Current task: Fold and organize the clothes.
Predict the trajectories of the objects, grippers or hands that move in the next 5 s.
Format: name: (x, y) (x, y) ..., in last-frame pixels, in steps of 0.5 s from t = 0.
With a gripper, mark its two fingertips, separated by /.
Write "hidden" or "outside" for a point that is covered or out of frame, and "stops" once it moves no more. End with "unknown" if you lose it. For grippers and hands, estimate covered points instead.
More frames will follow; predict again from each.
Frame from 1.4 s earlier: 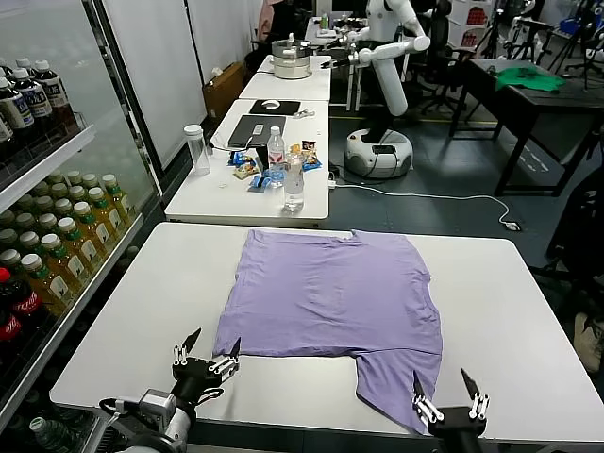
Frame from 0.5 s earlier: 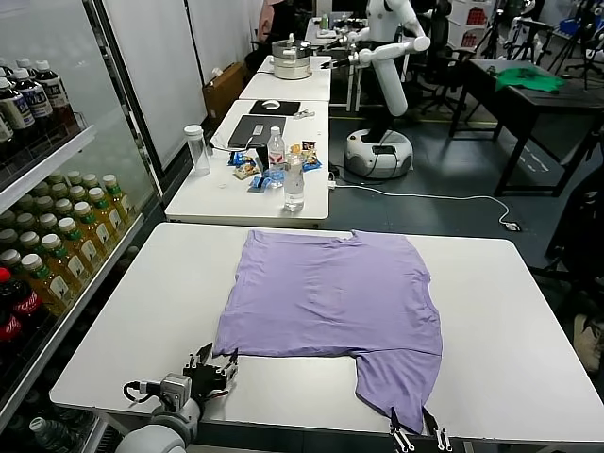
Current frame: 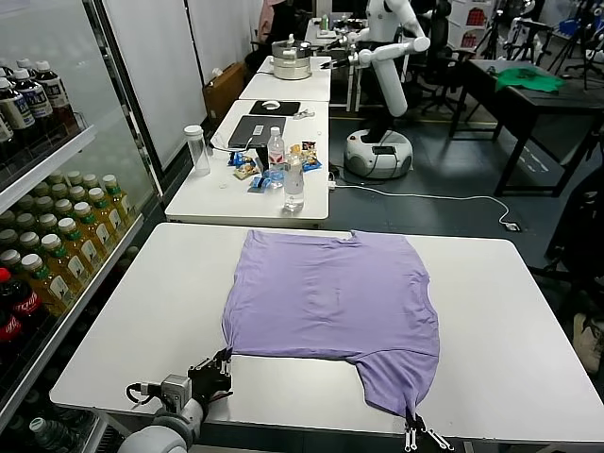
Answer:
purple T-shirt: (338, 306) (338, 296) (338, 286) (338, 280) (336, 279) (335, 279) (336, 279) (337, 279) (338, 281) (340, 291) (342, 304)
robot's left gripper: (228, 352)/(230, 353) (230, 331)/(232, 331) (235, 308)/(237, 309) (238, 291)/(240, 292) (234, 287)/(248, 291) (221, 302)/(254, 309) (225, 303)/(255, 306) (242, 307)/(252, 308) (249, 308)/(252, 308) (242, 315)/(245, 315) (236, 348)/(239, 349)
robot's right gripper: (412, 403)/(409, 403) (441, 336)/(437, 337) (445, 296)/(441, 296) (437, 281)/(434, 281) (439, 283)/(424, 287) (460, 313)/(423, 318) (446, 325)/(413, 326) (433, 321)/(421, 322) (432, 318)/(429, 318) (443, 331)/(440, 331) (450, 377)/(447, 377)

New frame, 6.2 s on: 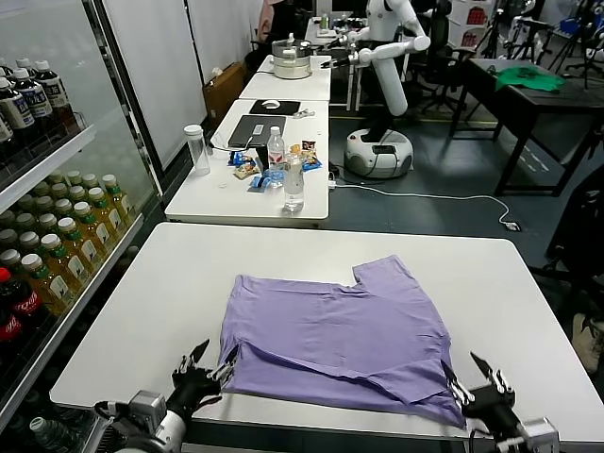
purple T-shirt: (342, 342) (342, 342) (342, 342) (341, 341) (341, 341) (341, 340) (340, 344) (340, 352) (340, 358) (340, 360) (340, 363)
robot's left gripper: (206, 341)/(237, 345) (214, 302)/(248, 306) (223, 278)/(255, 281) (226, 281)/(255, 284) (239, 285)/(251, 286) (242, 283)/(246, 283) (241, 287)/(244, 287) (231, 306)/(233, 306) (226, 316)/(237, 318) (211, 321)/(245, 325) (217, 335)/(249, 336)
robot's right gripper: (472, 342)/(436, 351) (445, 288)/(409, 294) (419, 260)/(388, 264) (411, 257)/(382, 259) (400, 264)/(388, 265) (399, 259)/(397, 259) (420, 258)/(417, 258) (441, 292)/(439, 292) (450, 314)/(438, 314) (468, 326)/(433, 327) (473, 331)/(433, 333)

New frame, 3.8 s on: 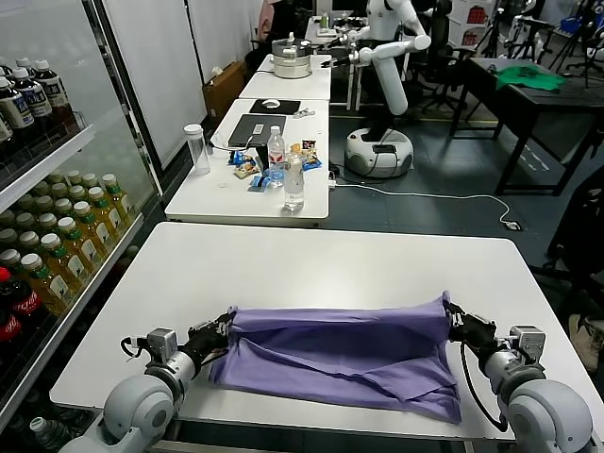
purple T-shirt: (340, 357) (340, 359) (340, 362) (327, 360) (275, 349) (259, 343) (280, 342) (287, 343) (290, 345) stops
robot's left gripper: (231, 315)/(235, 316) (213, 315)/(238, 318) (214, 328)/(251, 330) (221, 337)/(238, 337) (171, 322)/(174, 322) (172, 292)/(175, 291) (261, 299)/(263, 298) (314, 305)/(322, 302) (281, 300)/(309, 296) (231, 320)/(268, 323) (231, 338)/(257, 338)
robot's right gripper: (445, 307)/(442, 307) (462, 321)/(437, 321) (472, 331)/(432, 332) stops

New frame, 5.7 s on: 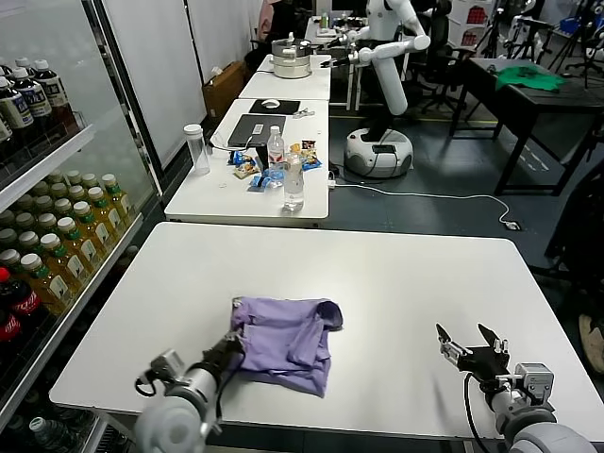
purple T-shirt: (283, 343) (254, 327) (225, 311) (264, 314) (286, 328) (286, 328) (294, 323) (316, 308) (337, 294) (342, 291) (342, 291)
robot's left gripper: (240, 326)/(242, 325) (150, 279)/(151, 277) (211, 271)/(213, 270) (306, 296)/(318, 300) (267, 282)/(303, 292) (196, 295)/(237, 300) (180, 304)/(222, 308) (177, 308)/(219, 312) (182, 310)/(225, 314) (189, 312)/(231, 316) (197, 314)/(239, 318)
robot's right gripper: (478, 327)/(437, 327) (475, 324)/(435, 324) (478, 320)/(437, 320) (483, 313)/(441, 313) (449, 307)/(410, 307) (372, 318)/(338, 317) (341, 310)/(324, 308) (346, 290)/(342, 290) (383, 257)/(374, 259) (431, 261)/(400, 270) (461, 297)/(420, 302)

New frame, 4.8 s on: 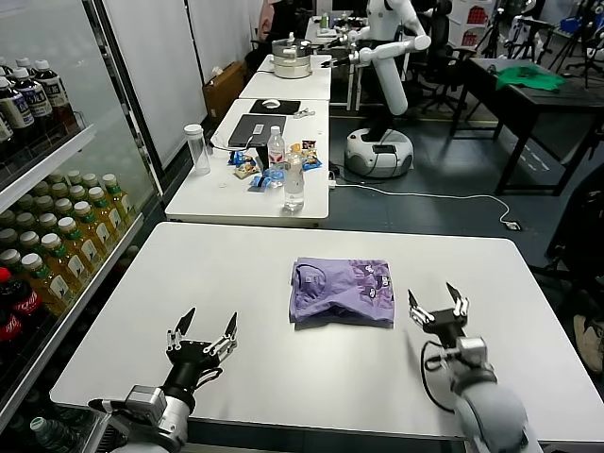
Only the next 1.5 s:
robot's left gripper: (192, 313)/(234, 317) (200, 314)/(242, 318) (206, 316)/(248, 320) (205, 313)/(247, 319)
robot's right gripper: (446, 284)/(408, 292) (475, 308)/(430, 313) (493, 309)/(443, 312) (501, 305)/(449, 307)

